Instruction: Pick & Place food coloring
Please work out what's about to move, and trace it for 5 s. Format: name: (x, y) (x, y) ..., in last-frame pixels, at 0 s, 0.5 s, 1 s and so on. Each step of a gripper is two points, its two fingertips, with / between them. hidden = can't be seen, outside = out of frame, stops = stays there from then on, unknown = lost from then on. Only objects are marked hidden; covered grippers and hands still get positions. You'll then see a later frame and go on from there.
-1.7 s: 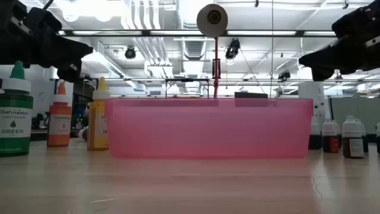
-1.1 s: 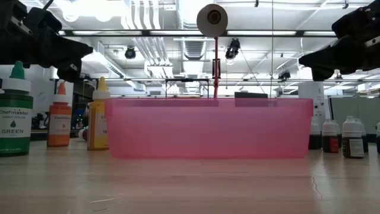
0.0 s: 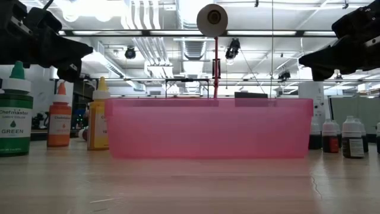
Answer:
robot's left gripper: (90, 58)/(90, 58) (90, 58)/(90, 58) (90, 58)/(90, 58) (90, 58)/(90, 58) (90, 58)/(90, 58) (91, 53)/(91, 53) (90, 19)/(90, 19) outside outside (90, 12)/(90, 12) (95, 42)/(95, 42)
robot's right gripper: (301, 60)/(300, 61) (301, 60)/(300, 61) (301, 60)/(300, 61) (301, 60)/(300, 61) (301, 60)/(300, 61) (301, 60)/(300, 61) (300, 30)/(299, 31) outside outside (301, 20)/(300, 22) (299, 44)/(298, 45)

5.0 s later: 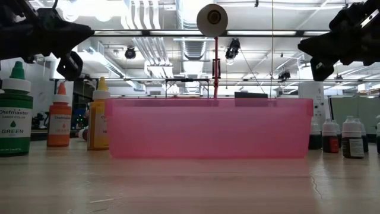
robot's left gripper: (95, 42)/(95, 42) (94, 18)/(94, 18) (90, 1)/(90, 1) (90, 3)/(90, 3) outside outside outside outside outside outside outside
robot's right gripper: (299, 44)/(298, 45) (307, 1)/(306, 2) outside outside outside outside outside outside outside outside outside/(306, 0)

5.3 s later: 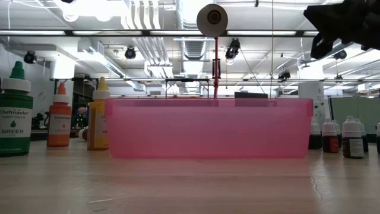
robot's left gripper: outside outside outside outside outside outside outside outside (110, 26)/(110, 11) (115, 49)/(115, 39) (111, 65)/(108, 59)
robot's right gripper: (305, 11)/(304, 13) (302, 24)/(301, 25) (303, 19)/(302, 20) (303, 19)/(302, 21) (303, 20)/(301, 21) (303, 20)/(301, 21) (303, 20)/(301, 21) (302, 23)/(301, 25) stops

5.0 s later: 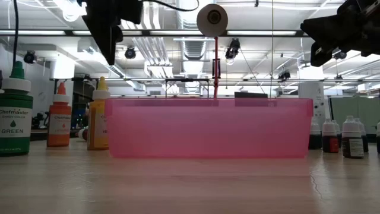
yellow food coloring bottle: hidden hidden hidden hidden hidden hidden hidden hidden (132, 73) (147, 54) (159, 50)
robot's left gripper: (111, 65)/(108, 59) (108, 85)/(102, 83) (111, 91)/(106, 87) (110, 94)/(106, 90) (107, 106)/(104, 103) (107, 108)/(105, 105) (107, 108)/(106, 106) (106, 107)/(106, 106) (121, 83)/(121, 81) (145, 44)/(147, 40) (155, 43)/(156, 38)

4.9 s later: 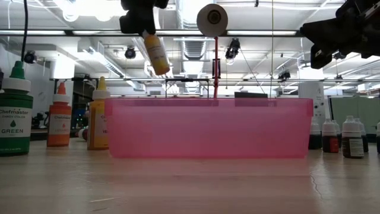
yellow food coloring bottle: (155, 50) (176, 52) (180, 73) (180, 94) (182, 101) (180, 110) (180, 112) stops
robot's left gripper: (151, 42)/(153, 37) (173, 44)/(174, 39) (178, 62)/(179, 59) (179, 80)/(180, 78) (182, 84)/(183, 82) (178, 97)/(180, 96) (179, 101)/(181, 100) (179, 102)/(181, 100) (180, 95)/(182, 91) (172, 75)/(173, 73) (156, 62)/(159, 60)

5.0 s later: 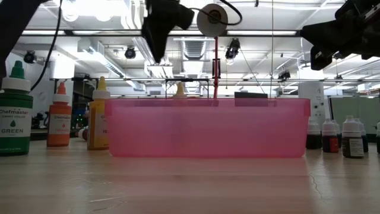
robot's left gripper: (156, 62)/(159, 60) (125, 49)/(128, 45) (119, 53)/(122, 47) (145, 59)/(148, 52) (162, 71)/(161, 64) (174, 77)/(174, 71) (179, 81)/(180, 75) (180, 88)/(181, 83) (181, 95)/(182, 90) (179, 94)/(180, 90) (175, 79)/(176, 74)

